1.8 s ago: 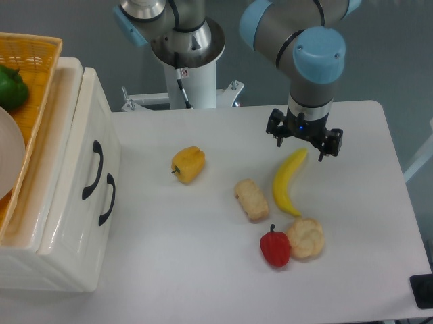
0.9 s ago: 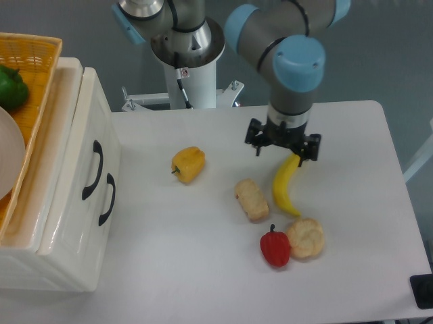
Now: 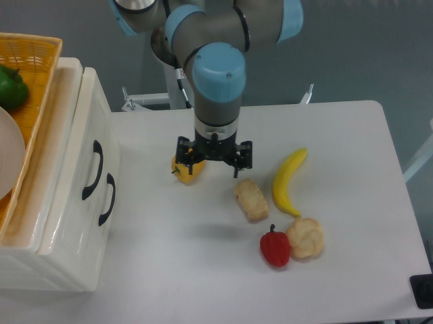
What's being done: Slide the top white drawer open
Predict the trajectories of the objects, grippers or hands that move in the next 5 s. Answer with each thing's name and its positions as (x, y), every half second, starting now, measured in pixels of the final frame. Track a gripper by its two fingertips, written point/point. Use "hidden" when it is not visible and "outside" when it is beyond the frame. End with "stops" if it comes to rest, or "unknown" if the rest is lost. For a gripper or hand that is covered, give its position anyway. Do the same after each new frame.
gripper: (232, 173)/(191, 170) (203, 179)/(161, 178) (172, 180)/(130, 176) (161, 174)/(119, 172) (155, 175)/(113, 173) (147, 174)/(104, 171) (141, 174)/(98, 169) (138, 174)/(95, 169) (136, 173)/(93, 168) (138, 174)/(96, 169) (139, 176)/(97, 171)

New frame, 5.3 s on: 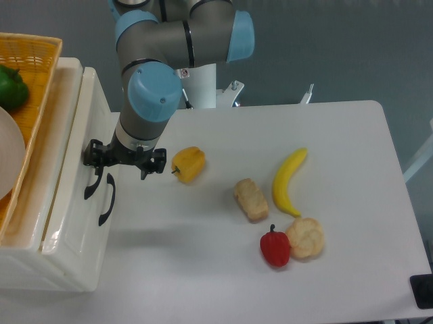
white drawer with black handle: (30, 169) (39, 169) (46, 169) (55, 169) (67, 170) (78, 170) (88, 170) (95, 170) (100, 171) stops
gripper: (140, 176)/(98, 172) (145, 176)/(103, 172) (151, 177)/(109, 173) (165, 177)/(124, 175) (177, 178)/(136, 175) (188, 179)/(148, 175) (199, 179)/(158, 174) (204, 179)/(164, 174) (208, 180)/(168, 175) (207, 180)/(167, 176) (209, 175)/(170, 171)

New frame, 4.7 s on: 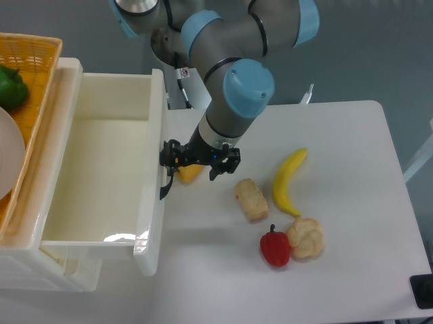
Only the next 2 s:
gripper: (209, 177)/(170, 173) (204, 176)/(166, 172) (209, 176)/(171, 172) (232, 178)/(192, 174) (266, 181)/(226, 168)

